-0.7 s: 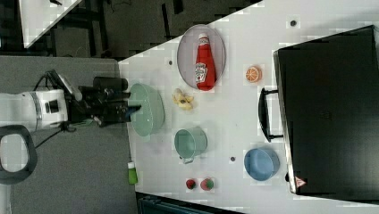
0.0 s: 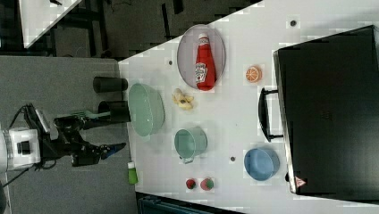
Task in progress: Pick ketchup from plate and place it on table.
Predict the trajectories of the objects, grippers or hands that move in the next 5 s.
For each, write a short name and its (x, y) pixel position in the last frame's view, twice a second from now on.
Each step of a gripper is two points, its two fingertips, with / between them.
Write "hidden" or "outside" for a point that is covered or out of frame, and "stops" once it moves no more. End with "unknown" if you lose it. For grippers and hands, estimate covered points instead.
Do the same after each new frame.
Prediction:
red ketchup bottle: (205, 65) (205, 65) (205, 65) (205, 65) (204, 65) (203, 64) (201, 64) (197, 62) (185, 63) (174, 65) (188, 87)
robot gripper: (126, 144)/(113, 118) (152, 126)/(138, 109) (176, 110)/(160, 100) (188, 97)/(174, 92) (198, 90)/(184, 86) (208, 83)/(195, 80) (218, 76)/(205, 74) (213, 75)/(201, 73) (201, 76)/(190, 75) (189, 79)/(179, 78) (201, 103)/(190, 100)

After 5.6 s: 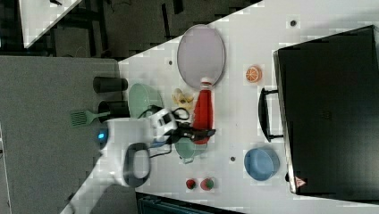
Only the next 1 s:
red ketchup bottle: (204, 114) (214, 114) (225, 115)
robot gripper: (215, 131)/(204, 127) (214, 131)/(201, 124) (214, 131)/(198, 122)

